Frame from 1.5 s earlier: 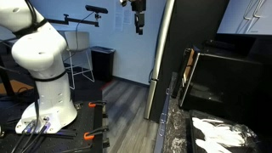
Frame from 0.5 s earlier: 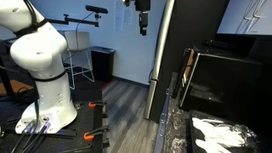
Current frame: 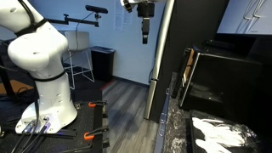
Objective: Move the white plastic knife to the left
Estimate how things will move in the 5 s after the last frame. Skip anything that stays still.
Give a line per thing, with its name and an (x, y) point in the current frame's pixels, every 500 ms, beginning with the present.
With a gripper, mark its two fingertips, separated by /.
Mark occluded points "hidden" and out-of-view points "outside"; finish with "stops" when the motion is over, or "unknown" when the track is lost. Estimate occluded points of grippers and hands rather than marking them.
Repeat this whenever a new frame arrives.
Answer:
gripper: (145, 44)/(144, 42) (143, 52)/(143, 49) (143, 54)/(142, 51) (141, 64)/(142, 59) (130, 74)/(137, 65) (130, 75)/(138, 66) (125, 94)/(133, 80) (113, 119)/(126, 96) (112, 124)/(125, 100) (113, 151)/(126, 119) outside/(132, 125)

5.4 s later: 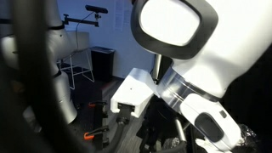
gripper: outside/(139, 138) outside/(150, 151) outside outside outside outside outside outside outside outside outside

